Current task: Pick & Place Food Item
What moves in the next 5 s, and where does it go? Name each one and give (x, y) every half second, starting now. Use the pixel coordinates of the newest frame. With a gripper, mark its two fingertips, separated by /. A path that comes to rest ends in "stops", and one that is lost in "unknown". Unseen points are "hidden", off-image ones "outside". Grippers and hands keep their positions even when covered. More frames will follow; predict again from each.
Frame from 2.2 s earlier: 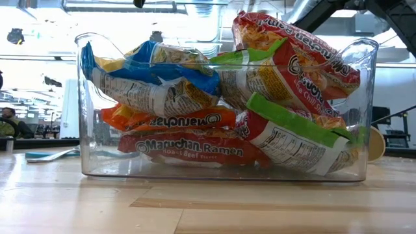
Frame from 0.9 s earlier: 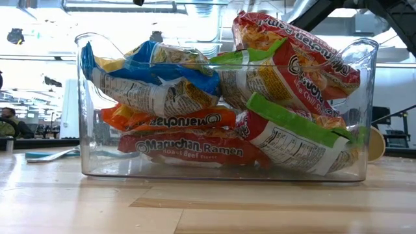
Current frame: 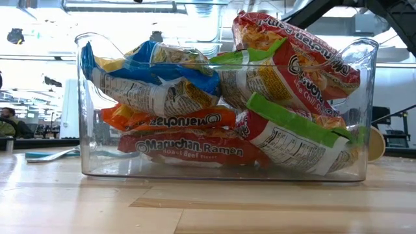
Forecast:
right gripper: outside outside outside (256, 73)/(293, 81) (286, 66)/(327, 78) (315, 59)/(361, 75) (339, 60)/(387, 79) (340, 98)/(380, 113) (346, 135)/(382, 143) (328, 143)/(356, 149) (305, 135)/(327, 142)

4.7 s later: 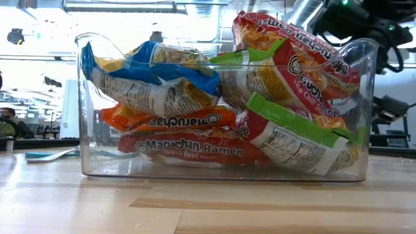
right gripper: (315, 142)/(338, 148) (298, 131)/(320, 138) (302, 127)/(325, 135) (299, 127)/(322, 135) (299, 128)/(322, 135) (298, 129)/(322, 135) (297, 131)/(321, 136) (295, 133)/(319, 138) (292, 133)/(317, 138) (284, 130)/(319, 135) (277, 125)/(316, 130)

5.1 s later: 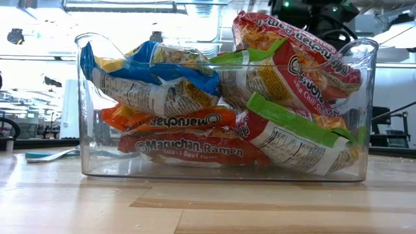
clear bin of ramen packets: (226, 113) (226, 113) (226, 113) (226, 113) (226, 113) (226, 113) (226, 113) (228, 113) (239, 110) (245, 109) (245, 109)
right gripper: (276, 124)/(315, 129) (263, 124)/(302, 129) (254, 131)/(291, 136) (248, 134)/(285, 139) (241, 133)/(277, 138) (232, 132)/(268, 137) (231, 131)/(266, 136) (243, 129)/(279, 134) (270, 124)/(306, 129) (283, 120)/(318, 127) (283, 120)/(318, 127)
left gripper: outside outside outside outside outside outside outside outside outside (148, 65)/(181, 37) (152, 85)/(185, 67)

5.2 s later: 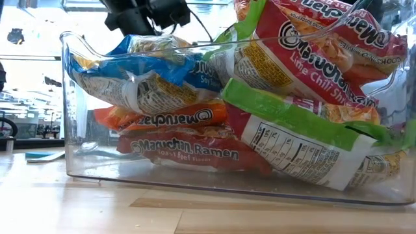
left gripper: (154, 93)/(187, 79) (161, 112)/(194, 102) (164, 124)/(197, 116) (167, 134)/(199, 128) (168, 138)/(200, 132) (168, 140)/(198, 135) (165, 142)/(192, 138) (162, 143)/(187, 140) (163, 140)/(187, 137) (171, 126)/(195, 121) (179, 112)/(203, 105)

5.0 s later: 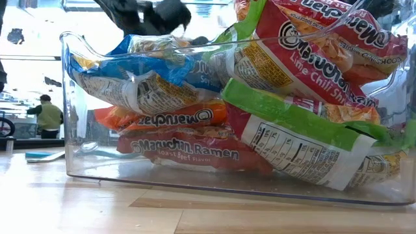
left gripper: (179, 112)/(203, 105) (179, 98)/(202, 90) (157, 110)/(181, 104) (153, 124)/(177, 117) (153, 124)/(177, 117) (146, 108)/(172, 102) (141, 84)/(168, 76) (140, 87)/(168, 80) (139, 98)/(167, 90) (133, 100)/(162, 92) (133, 97)/(162, 89)

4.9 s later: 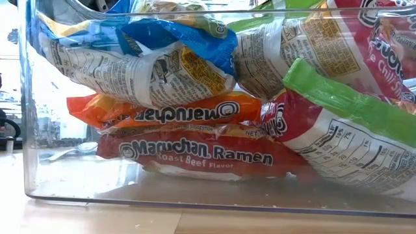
clear bin of ramen packets: (248, 104) (248, 104) (218, 103) stops
right gripper: (283, 120)/(318, 127) (292, 120)/(328, 127) (332, 117)/(374, 125) (328, 107)/(370, 115) (306, 83)/(348, 89) outside outside outside outside outside outside
left gripper: (133, 98)/(162, 90) (133, 94)/(162, 86) (133, 91)/(162, 83) (133, 88)/(162, 80) (135, 84)/(164, 76) (142, 77)/(172, 70) (153, 79)/(182, 73) (164, 86)/(193, 80) (164, 83)/(193, 76) (157, 71)/(187, 65) (150, 62)/(179, 55)

